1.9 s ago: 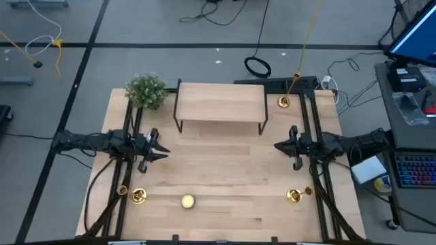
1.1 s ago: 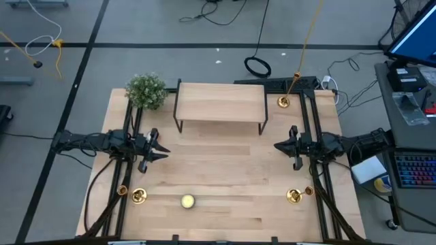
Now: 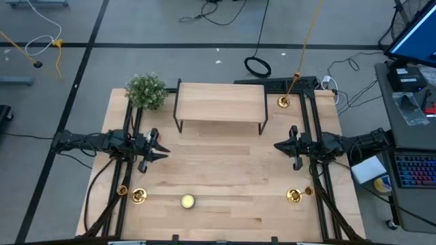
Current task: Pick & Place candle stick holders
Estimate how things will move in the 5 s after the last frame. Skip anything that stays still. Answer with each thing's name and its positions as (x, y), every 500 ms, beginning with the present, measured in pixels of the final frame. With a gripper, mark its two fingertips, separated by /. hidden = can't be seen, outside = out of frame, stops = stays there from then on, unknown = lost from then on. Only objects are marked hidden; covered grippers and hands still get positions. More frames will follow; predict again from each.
robot's left gripper: (170, 153)/(169, 157) (170, 153)/(169, 157) (167, 149)/(166, 153) (160, 145)/(159, 149) (161, 145)/(159, 149) (156, 142)/(154, 146) (156, 142)/(154, 146) (156, 142)/(154, 146) (156, 140)/(154, 144) (157, 139)/(154, 143) (157, 137)/(155, 140)
robot's right gripper: (273, 147)/(273, 147) (276, 135)/(276, 135) (290, 114)/(290, 114) (295, 109)/(295, 109) (299, 95)/(305, 92) (306, 83)/(322, 82) (294, 84)/(311, 83) (297, 73)/(314, 72) (280, 73)/(294, 68) (282, 74)/(294, 72) (282, 72)/(294, 72)

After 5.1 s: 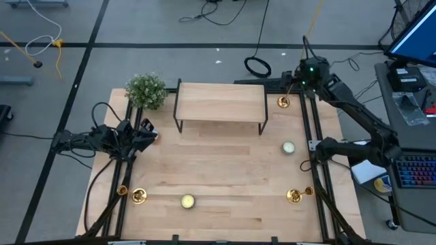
robot's left gripper: (157, 135)/(156, 139) (158, 132)/(156, 136) (158, 132)/(156, 135) (158, 131)/(157, 134) (158, 128)/(157, 131) (158, 128)/(157, 131) (158, 127)/(157, 131) (159, 126)/(158, 129) (159, 123)/(158, 126) stops
robot's right gripper: (282, 72)/(294, 71) (288, 76)/(301, 72) (286, 79)/(298, 74) (286, 80)/(298, 75) (287, 77)/(300, 72) (290, 75)/(303, 69) (290, 73)/(304, 67) (288, 84)/(304, 78) (286, 87)/(300, 79) (286, 81)/(301, 75) (283, 77)/(298, 74)

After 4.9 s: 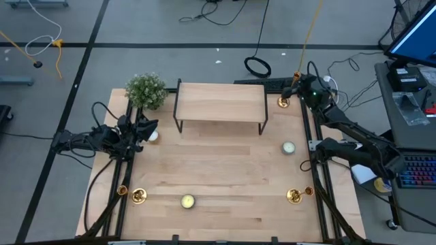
tall gold candlestick holder: (290, 91) (290, 91) (289, 89) (287, 86) (286, 83) (289, 70) (279, 60) (247, 63) (230, 69) (216, 76) (213, 84)
robot's left gripper: (159, 121)/(158, 124) (159, 121)/(158, 124) (159, 121)/(158, 124) (159, 121)/(158, 124) (159, 121)/(158, 124) (158, 121)/(158, 124) (155, 119)/(154, 122) (155, 119)/(154, 122) (154, 113)/(153, 115) (150, 109)/(150, 112) (178, 92)/(180, 96)
robot's right gripper: (284, 78)/(299, 74) (285, 76)/(301, 73) (288, 75)/(298, 74) (291, 75)/(295, 74) (292, 71)/(296, 70) (301, 60)/(305, 58) (288, 46)/(292, 43) (252, 47)/(255, 44) (225, 56)/(227, 52) (217, 60)/(219, 56) (214, 69)/(216, 64)

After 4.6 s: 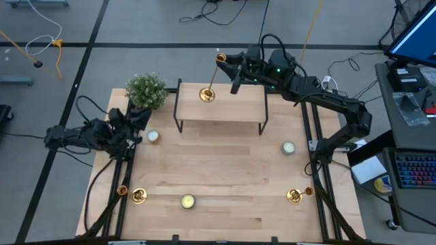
tall gold candlestick holder: (213, 78) (213, 85) (214, 93) (214, 100) (212, 101) (212, 102) (205, 96) (194, 82) (194, 74) (192, 72) (192, 71)
robot's left gripper: (153, 107)/(153, 110) (183, 88)/(186, 92) (208, 81)/(212, 86) (212, 78)/(218, 88) (217, 83)/(220, 88) (219, 86)/(220, 87) (213, 82)/(214, 83) (198, 61)/(199, 62) (198, 56)/(199, 56) (198, 53)/(199, 53) (196, 53)/(197, 54)
robot's right gripper: (217, 61)/(219, 57) (214, 71)/(215, 67) (212, 82)/(213, 77) (212, 85)/(213, 80) (210, 88)/(211, 83) (210, 89)/(211, 84) (211, 88)/(214, 79) (218, 81)/(223, 69) (240, 75)/(246, 64) (260, 74)/(264, 66) (263, 74)/(266, 68)

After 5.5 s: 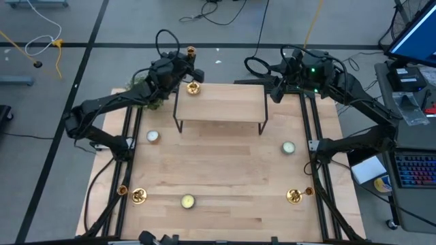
tall gold candlestick holder: (192, 71) (190, 74) (188, 76) stops
robot's left gripper: (194, 54)/(196, 54) (192, 57)/(194, 57) (192, 58)/(194, 59) (190, 57)/(193, 59) (186, 56)/(193, 59) (178, 55)/(188, 61) (178, 83)/(186, 91) (176, 117)/(181, 126) (166, 153)/(168, 158) (145, 179)/(151, 180) (117, 176)/(126, 179)

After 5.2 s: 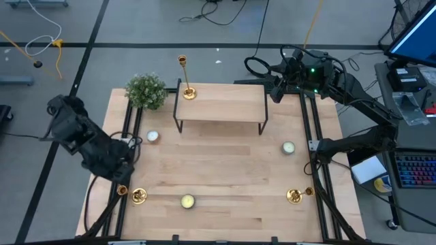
robot's left gripper: (116, 182)/(125, 186) (113, 192)/(124, 196) (116, 198)/(127, 201) (117, 196)/(128, 198) (109, 198)/(121, 200) (112, 191)/(124, 193) (112, 186)/(123, 188) (112, 185)/(123, 188) (111, 186)/(122, 188) (116, 184)/(122, 186) (119, 185)/(121, 186)

